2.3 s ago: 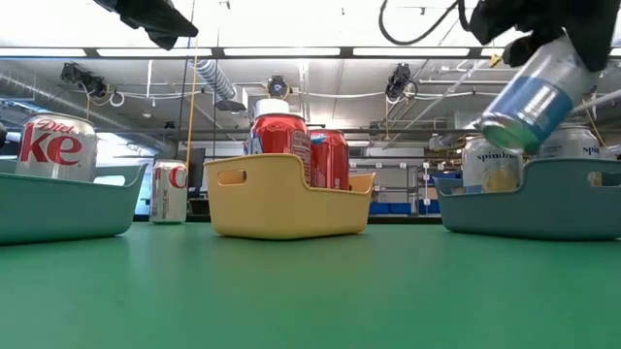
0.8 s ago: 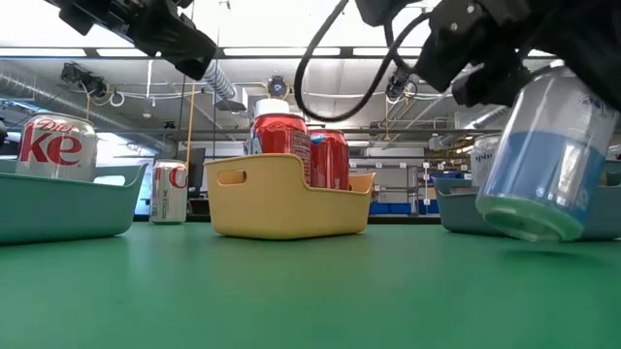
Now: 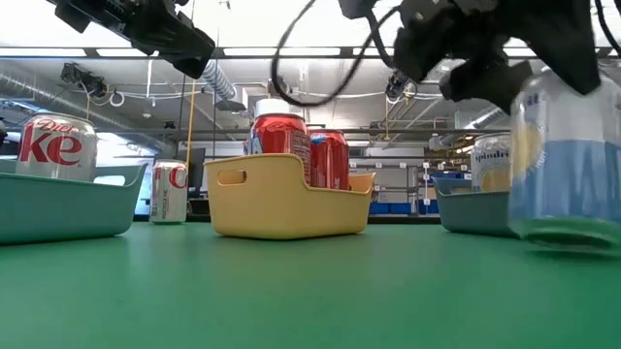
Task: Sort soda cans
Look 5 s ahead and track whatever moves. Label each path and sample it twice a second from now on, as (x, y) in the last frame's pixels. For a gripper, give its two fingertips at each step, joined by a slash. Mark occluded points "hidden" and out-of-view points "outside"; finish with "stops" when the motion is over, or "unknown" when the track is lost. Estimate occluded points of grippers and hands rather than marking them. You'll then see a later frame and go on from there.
white and blue Spindrift can: (570, 159) (508, 161) (459, 164) (448, 165) (446, 166) (445, 154) (444, 86) (477, 102) (518, 139) (550, 170) (545, 165)
robot's left gripper: (208, 48)/(208, 48) (204, 54)/(204, 54) (202, 56)/(202, 56) (202, 57)/(202, 57) (198, 58)/(198, 58) (194, 56)/(194, 56) stops
robot's right gripper: (594, 93)/(547, 130) (521, 98)/(490, 128) (473, 112)/(449, 141) (449, 120)/(429, 148) (440, 119)/(420, 149) (464, 148)/(438, 167) (461, 70)/(442, 91) (519, 69)/(507, 83) (552, 125)/(539, 130) (558, 160)/(545, 160) (541, 144)/(530, 147)

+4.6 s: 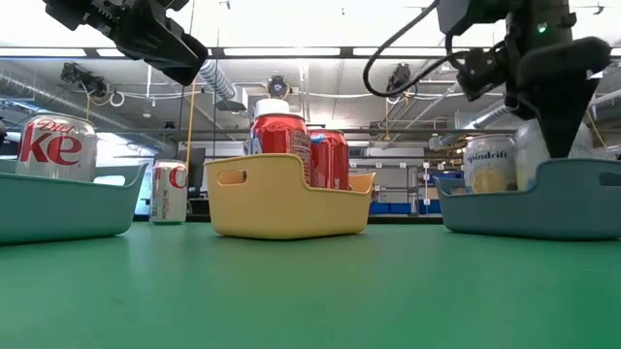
white and blue Spindrift can: (553, 174) (543, 163) (549, 175) stops
robot's left gripper: (192, 60)/(192, 60) (192, 60)/(192, 60) (191, 62)/(191, 62) (197, 51)/(197, 51) (192, 54)/(192, 53) (220, 100)/(220, 100) (232, 104)/(232, 104) (230, 103)/(230, 103) (227, 102)/(227, 102) stops
robot's right gripper: (558, 163)/(546, 162) (536, 137)/(526, 140) (529, 136)/(520, 136) (498, 99)/(495, 104) (387, 101)/(387, 102) (337, 91)/(337, 91) (291, 105)/(308, 116) (275, 151)/(307, 159) (281, 156)/(303, 160) (284, 144)/(313, 151) (280, 170)/(307, 177)

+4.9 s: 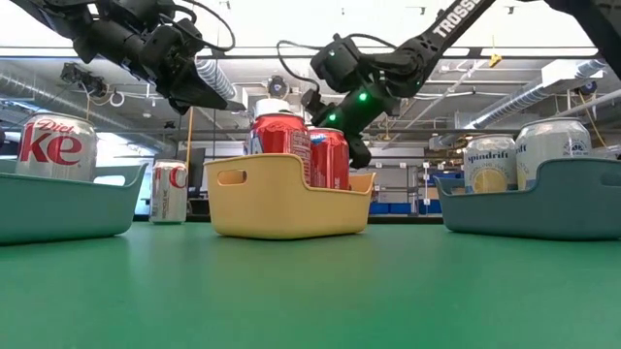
silver Diet Coke can: hidden (269, 148) (233, 50) (103, 55) (31, 78) (75, 124) (101, 156) (102, 164) (89, 165) (74, 165) (58, 165)
robot's left gripper: (225, 104)/(225, 104) (223, 94)/(223, 94) (197, 47)/(197, 47) (185, 45)/(185, 45) (184, 46)/(184, 45) (183, 50)/(183, 50) stops
robot's right gripper: (279, 169)/(309, 177) (275, 127)/(297, 137) (225, 6)/(247, 36) outside outside/(30, 36) (45, 65)/(95, 87) (77, 99)/(119, 114) (68, 128)/(111, 141) (72, 159)/(126, 171) (51, 146)/(101, 158) (34, 136)/(96, 154)

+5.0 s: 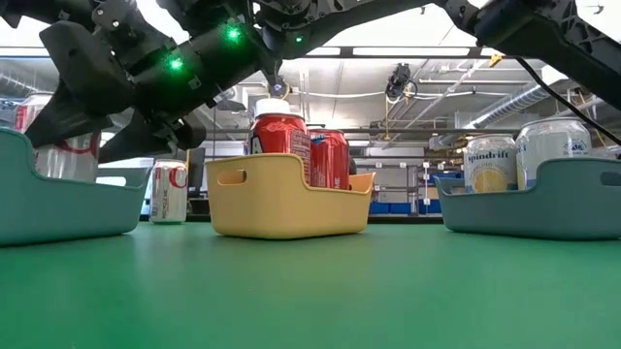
silver Diet Coke can: (58, 165) (55, 167) (41, 160) (42, 163) (47, 164) stops
robot's left gripper: (182, 51)/(182, 51) (182, 51)/(182, 51) (182, 51)/(182, 51) (182, 49)/(182, 49) (178, 43)/(178, 43) (166, 30)/(166, 30) (164, 32)/(164, 32) (115, 44)/(115, 44) (75, 40)/(76, 34) (41, 54)/(49, 34) (29, 102)/(33, 84)
robot's right gripper: (34, 136)/(96, 154) (17, 76)/(84, 108) (5, 74)/(65, 110) (9, 84)/(66, 115) (31, 9)/(80, 54) (207, 109)/(207, 109) (259, 65)/(259, 65) (345, 63)/(345, 63) stops

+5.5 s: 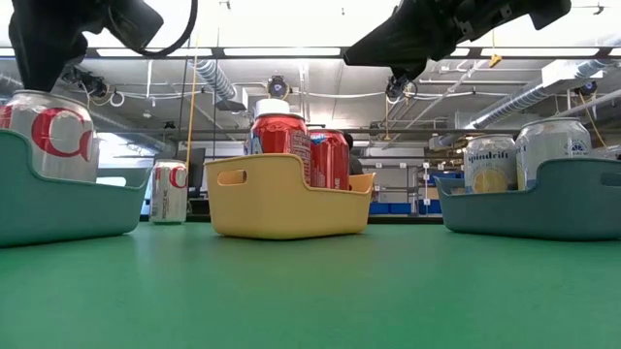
silver Diet Coke can: (46, 164) (43, 163) (45, 163) (44, 162) (22, 160) (2, 161) (0, 165) stops
robot's left gripper: (37, 106)/(42, 90) (41, 103)/(47, 89) (49, 117)/(49, 109) (60, 121)/(53, 113) (24, 103)/(8, 96) (8, 99)/outside (4, 107)/outside (7, 90)/outside (109, 46)/(105, 31) (177, 95)/(177, 94) (171, 126)/(175, 126)
robot's right gripper: (347, 60)/(347, 60) (347, 58)/(347, 58) (348, 57)/(348, 57) (348, 56)/(348, 56) (348, 54)/(348, 54) (348, 53)/(348, 53) (351, 49)/(351, 49) (351, 47)/(351, 47) (346, 48)/(346, 48) stops

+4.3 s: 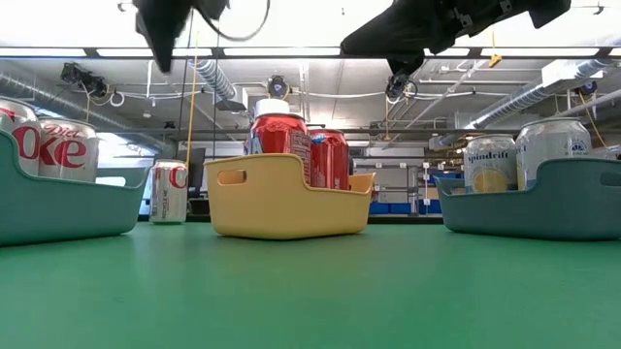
silver Diet Coke can: (169, 192) (169, 192) (169, 192) (168, 192) (167, 192) (166, 192) (171, 186) (194, 152) (191, 100) (162, 47) (100, 64)
robot's left gripper: (165, 74)/(165, 74) (175, 114)/(176, 114) (168, 150)/(175, 153) (168, 163)/(179, 164) (167, 169)/(178, 169) (170, 172)/(178, 172) (178, 166)/(181, 165) (185, 133)/(179, 130) (220, 68)/(214, 49) (181, 28)/outside outside

